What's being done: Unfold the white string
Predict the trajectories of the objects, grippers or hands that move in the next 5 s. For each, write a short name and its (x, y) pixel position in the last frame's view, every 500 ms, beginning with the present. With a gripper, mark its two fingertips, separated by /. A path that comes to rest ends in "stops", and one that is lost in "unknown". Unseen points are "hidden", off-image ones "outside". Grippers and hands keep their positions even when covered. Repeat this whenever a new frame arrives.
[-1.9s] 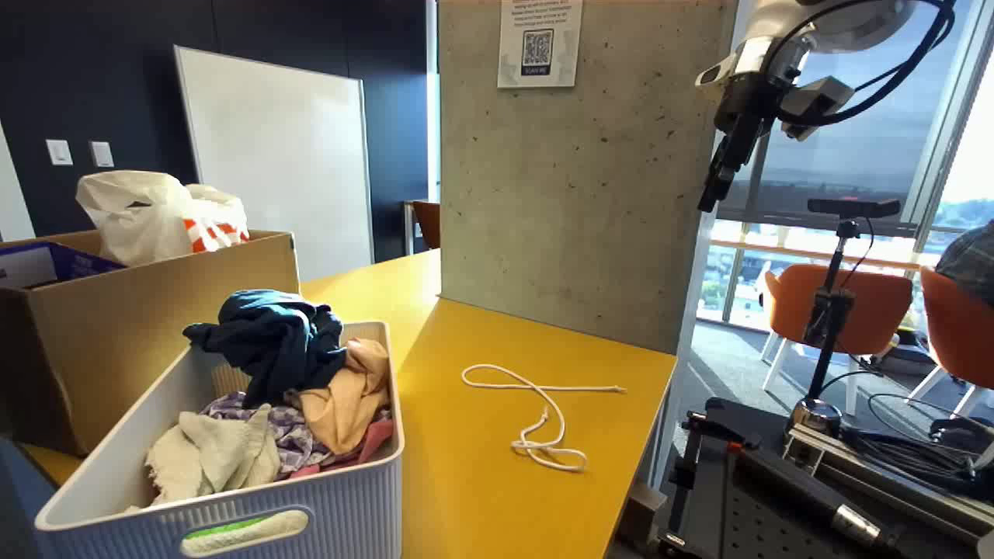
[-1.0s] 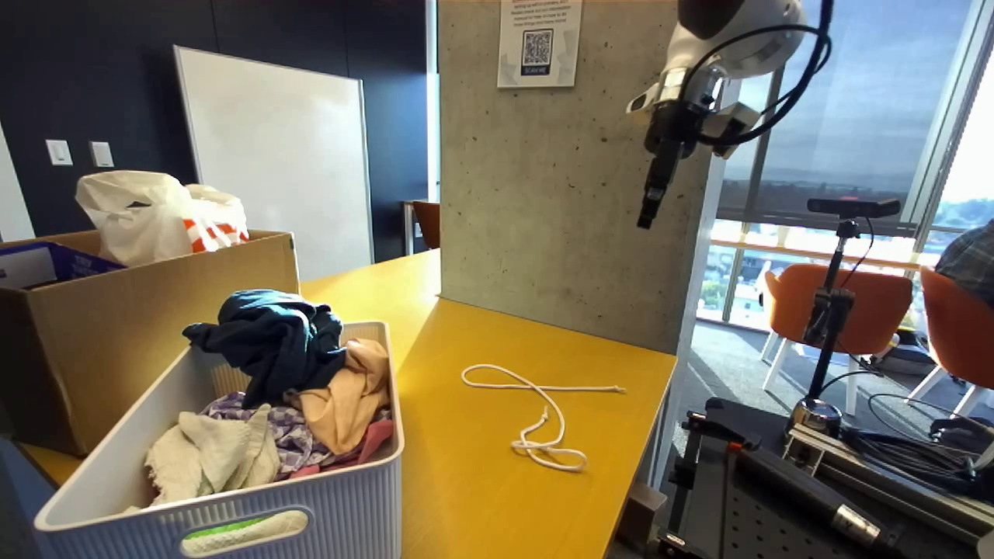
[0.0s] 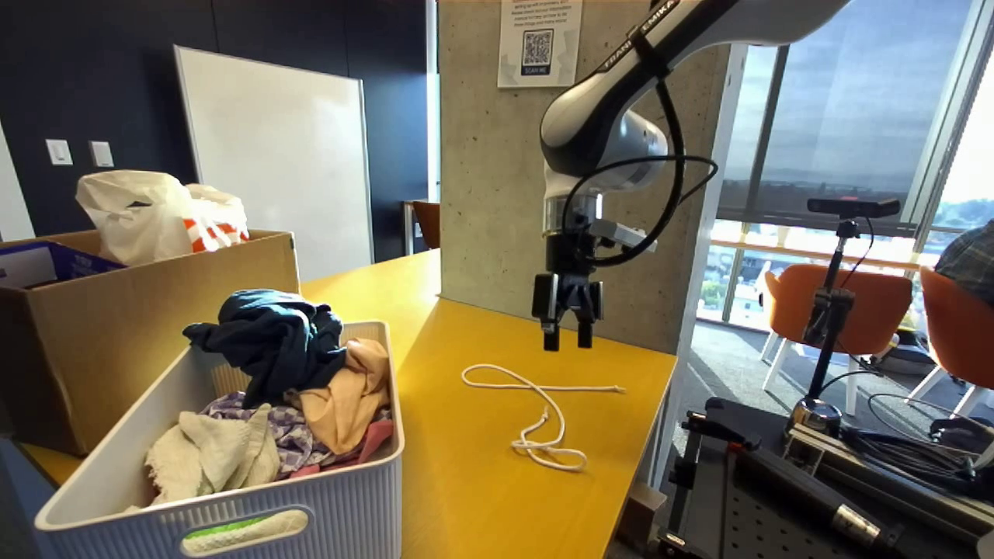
gripper: (584, 347)/(553, 350) (583, 360)/(551, 365) (609, 380)/(578, 392) (619, 403)/(586, 422) (560, 413)/(527, 436) (551, 448)/(518, 474) (549, 456)/(516, 483) (556, 458)/(523, 484) (543, 460)/(510, 486) (527, 466)/(509, 479) (511, 473)/(508, 475)

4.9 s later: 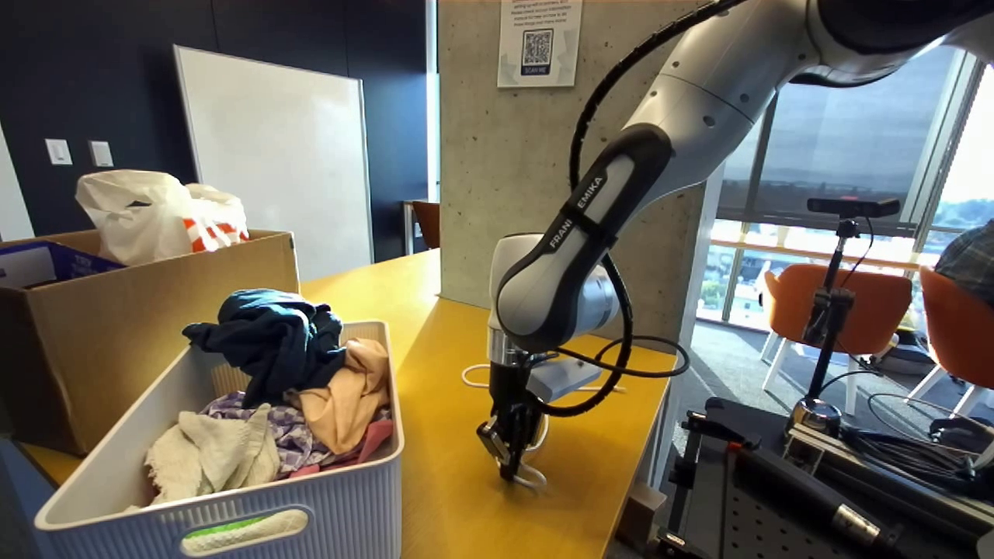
gripper: (512, 473)/(508, 476) (511, 471)/(508, 473) (510, 462)/(507, 464) (492, 462)/(489, 465) (509, 454)/(508, 455) (533, 451)/(532, 451) (528, 457)/(520, 459) (535, 456)/(516, 461) (524, 470)/(502, 478) (520, 486)/(510, 489) (524, 488)/(524, 488)

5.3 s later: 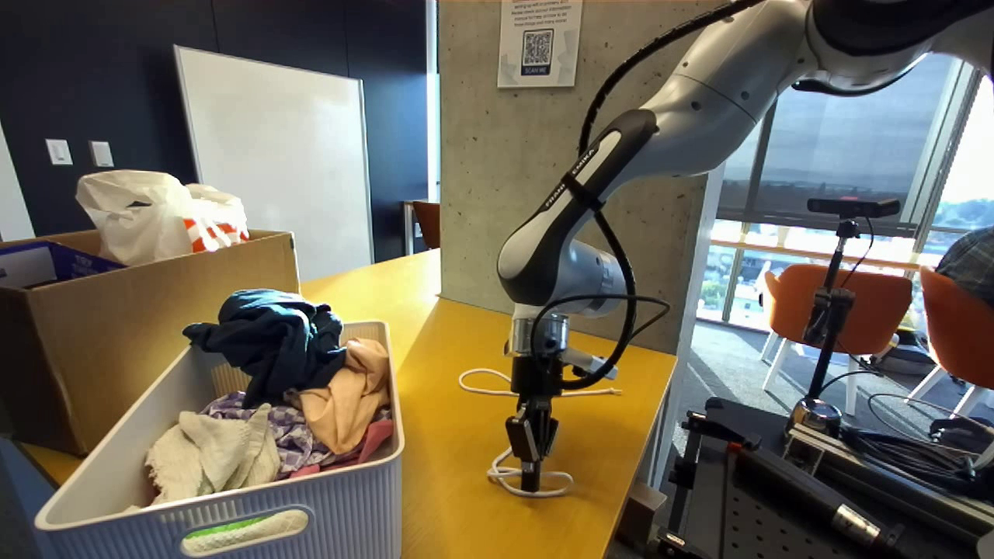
gripper: (531, 490)/(531, 491) (538, 491)/(538, 491) (541, 487)/(541, 487) (530, 486)/(530, 486) (531, 487)/(530, 487) (547, 477)/(546, 477) (554, 467)/(553, 467) (551, 470)/(551, 470) (546, 469)/(546, 469) (548, 465)/(528, 472) (560, 452)/(515, 466)

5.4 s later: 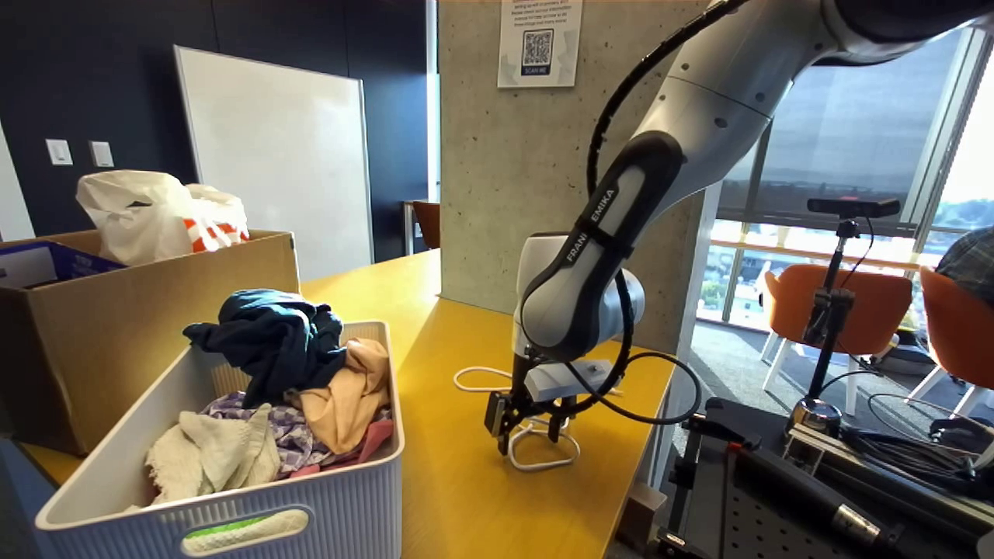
gripper: (550, 439)/(505, 452) (531, 422)/(486, 429) (532, 414)/(486, 419) (546, 409)/(500, 407) (526, 412)/(485, 404) (522, 419)/(507, 416) (527, 420)/(527, 420) (533, 421)/(532, 421) (528, 427)/(528, 427) stops

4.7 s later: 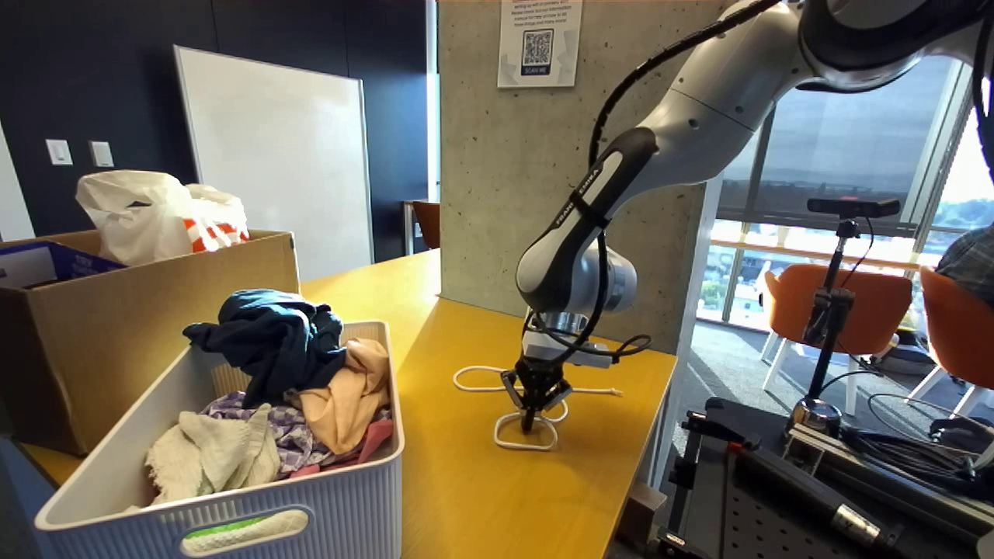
gripper: (526, 428)/(526, 428) (525, 429)/(524, 429) (522, 418)/(521, 418) (542, 408)/(542, 408) (547, 404)/(547, 404) (532, 401)/(532, 401) (520, 412)/(520, 412) (515, 416)/(514, 416) (518, 413)/(518, 413) (514, 418)/(514, 418) (514, 425)/(513, 425)

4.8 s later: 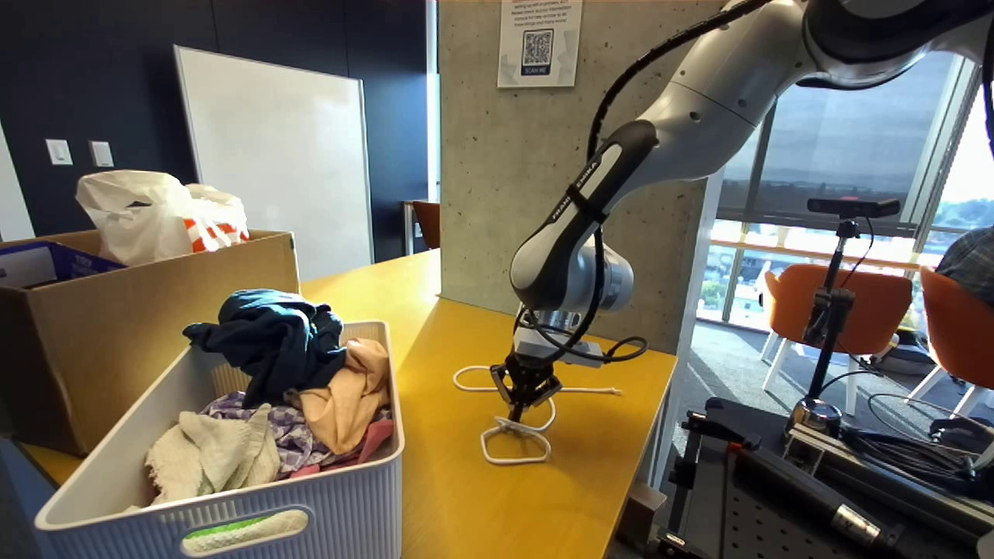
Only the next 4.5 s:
gripper: (513, 423)/(513, 423) (512, 428)/(512, 428) (511, 427)/(510, 427) (524, 424)/(498, 421) (540, 421)/(495, 415) (551, 408)/(505, 401) (569, 395)/(523, 386) (561, 422)/(510, 403) (576, 426)/(525, 404) (567, 417)/(520, 395)

